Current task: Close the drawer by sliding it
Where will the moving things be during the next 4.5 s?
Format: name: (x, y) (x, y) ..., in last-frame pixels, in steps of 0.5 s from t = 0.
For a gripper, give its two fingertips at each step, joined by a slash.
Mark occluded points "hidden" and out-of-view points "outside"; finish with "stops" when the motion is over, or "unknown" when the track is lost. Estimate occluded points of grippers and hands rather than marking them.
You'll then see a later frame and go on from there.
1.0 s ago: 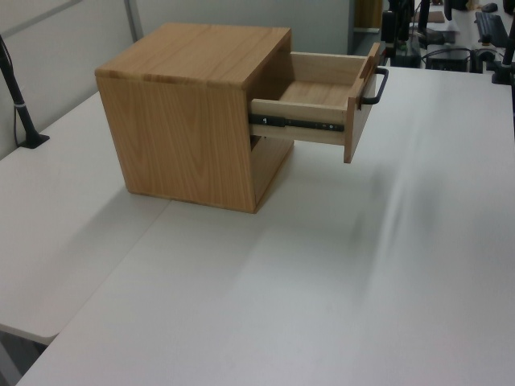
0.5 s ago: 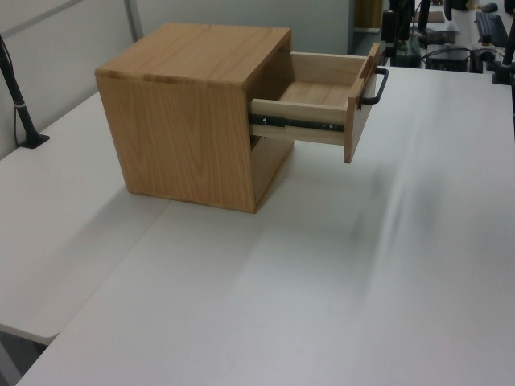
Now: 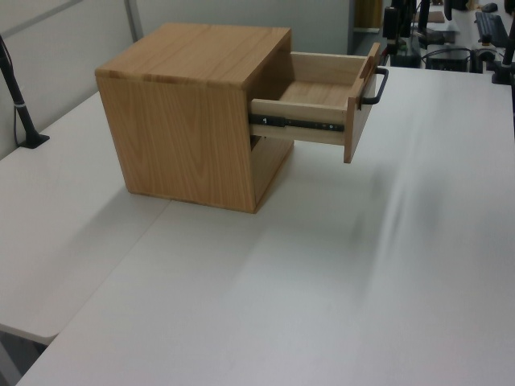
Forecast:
wooden drawer with black handle: (318, 101) (318, 101) (318, 101) (310, 100) (270, 97) (237, 94) (225, 92) stops
gripper: (405, 38)/(392, 54) (417, 43)/(410, 56) (415, 88)/(415, 89) (385, 105)/(385, 105) (337, 102)/(337, 102) (296, 106)/(296, 106) (284, 94)/(284, 94) (306, 90)/(306, 90) (381, 67)/(375, 80) (387, 67)/(376, 83)

